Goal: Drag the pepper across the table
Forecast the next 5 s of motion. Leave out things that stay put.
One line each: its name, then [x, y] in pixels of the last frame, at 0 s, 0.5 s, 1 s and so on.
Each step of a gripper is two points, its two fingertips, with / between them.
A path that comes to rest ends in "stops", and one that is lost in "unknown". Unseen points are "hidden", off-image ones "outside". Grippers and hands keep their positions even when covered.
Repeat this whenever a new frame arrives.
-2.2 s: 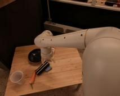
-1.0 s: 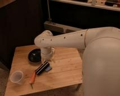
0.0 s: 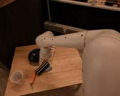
robot's right gripper: [40, 63]/[51, 62] [35, 68]/[47, 66] [31, 74]/[43, 71] [30, 75]/[42, 72] [29, 76]/[40, 73] [27, 77]/[39, 74] [27, 78]/[38, 75] [26, 78]/[38, 75] [25, 79]/[37, 76] [25, 80]/[37, 76] [28, 79]/[35, 77]

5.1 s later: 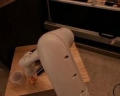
orange pepper: [33, 78] [35, 78] [38, 77] [39, 77] [40, 77] [44, 76] [49, 76] [51, 75] [53, 75] [54, 75] [57, 74]
black striped case: [43, 68] [44, 68] [45, 68] [46, 67] [46, 67] [49, 67] [54, 67] [57, 66] [59, 66] [60, 65] [60, 65]
robot's right gripper: [28, 79]/[35, 77] [29, 79]/[36, 77] [33, 78]/[39, 76] [35, 77]/[41, 76] [36, 77]/[42, 76] [39, 77]/[45, 75] [45, 76]/[51, 75] [47, 74]/[53, 74] [50, 74]/[56, 74] [51, 74]/[57, 74] [53, 73]/[59, 73]

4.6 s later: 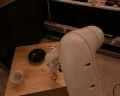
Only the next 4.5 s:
orange pepper: [54, 75] [57, 74] [60, 74] [62, 74] [64, 75] [66, 75] [67, 75] [69, 75] [69, 75] [70, 75]
robot's right gripper: [51, 74]/[57, 74] [55, 73]/[60, 73] [57, 73]/[63, 73] [59, 73]/[65, 73] [61, 73]/[67, 74] [63, 73]/[68, 74] [65, 73]/[70, 74] [66, 73]/[71, 75] [67, 74]/[72, 75] [67, 73]/[73, 75]

